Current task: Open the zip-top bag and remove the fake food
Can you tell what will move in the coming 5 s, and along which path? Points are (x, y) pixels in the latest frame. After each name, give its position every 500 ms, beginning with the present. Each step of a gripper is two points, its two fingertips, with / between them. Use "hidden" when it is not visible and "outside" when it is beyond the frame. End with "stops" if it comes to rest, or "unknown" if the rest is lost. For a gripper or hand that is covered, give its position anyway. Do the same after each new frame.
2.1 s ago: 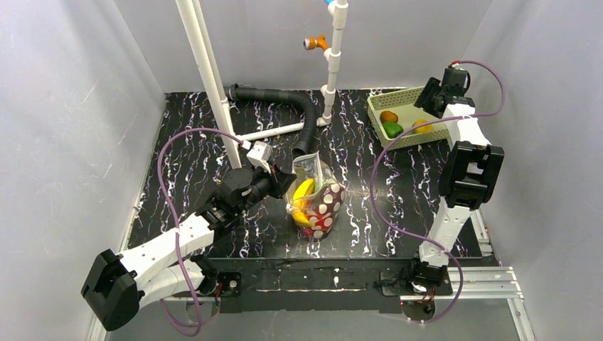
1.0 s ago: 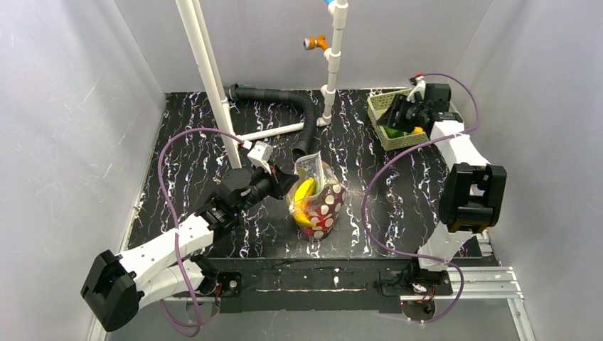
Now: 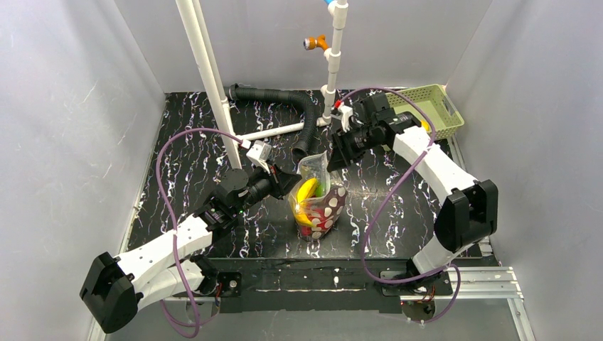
yellow fake bananas: (304, 202) (304, 202) (304, 200) (299, 199) (292, 198) (288, 198) (287, 199) (288, 200) (291, 201) stops
light green fake fruit: (318, 189) (318, 189) (318, 188) (315, 184) (310, 180) (309, 179) (312, 181) (314, 183) hidden hidden (310, 177)
dark red fake fruit: (331, 201) (331, 201) (330, 199) (328, 197) (324, 194) (320, 194) (319, 196) (319, 196) stops
bright red fake food: (314, 224) (314, 224) (313, 223) (307, 219) (299, 213) (294, 209) (294, 208) (295, 207) (299, 208) (303, 209) (304, 210)
robot's left gripper: (300, 174)/(300, 174) (301, 174)/(301, 174) (300, 174)/(300, 174) (296, 172)/(296, 172) (293, 163)/(293, 163) (300, 164)/(300, 164) (313, 170)/(313, 170) (318, 172)/(318, 172) (320, 172)/(320, 172) (321, 172)/(321, 172) (320, 181)/(320, 181)
robot's right gripper: (327, 169)/(334, 164) (324, 169)/(327, 167) (327, 167)/(327, 167) (336, 157)/(336, 157) (340, 149)/(340, 149) (350, 163)/(350, 163) (351, 176)/(352, 174) (343, 177)/(345, 171) (322, 189)/(325, 181) (315, 184)/(320, 173) (318, 196)/(327, 181)

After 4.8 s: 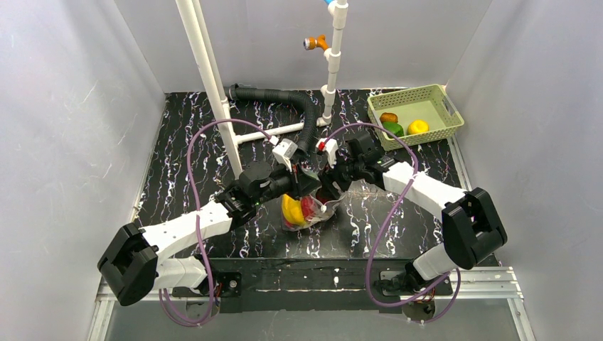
robot's left gripper: (320, 181)/(320, 181) (320, 183)/(320, 183) (319, 188)/(319, 188) (318, 194)/(318, 194) (314, 203)/(314, 203) (312, 205)/(312, 205) (312, 205)/(312, 205) (313, 205)/(313, 205) (316, 201)/(316, 201) (312, 201)/(312, 201) (310, 202)/(310, 202)
robot's right gripper: (318, 196)/(327, 180) (321, 204)/(325, 187) (321, 206)/(327, 191) (322, 213)/(328, 196) (320, 219)/(326, 200) (322, 218)/(326, 200) (320, 217)/(325, 200) (318, 208)/(323, 195) (319, 202)/(324, 192) stops

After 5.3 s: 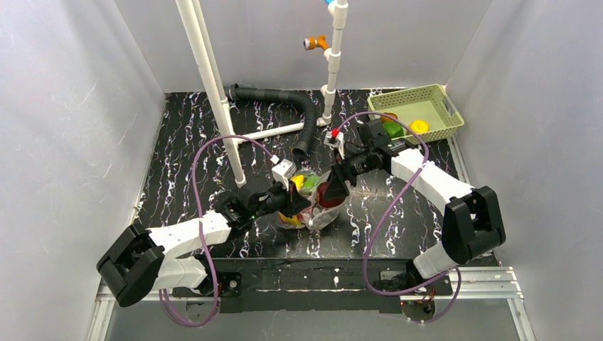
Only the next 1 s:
dark red fake fruit: (329, 194) (330, 188) (332, 181)
robot's right gripper: (322, 198)/(325, 186) (321, 189)/(324, 177) (325, 183)/(328, 171)

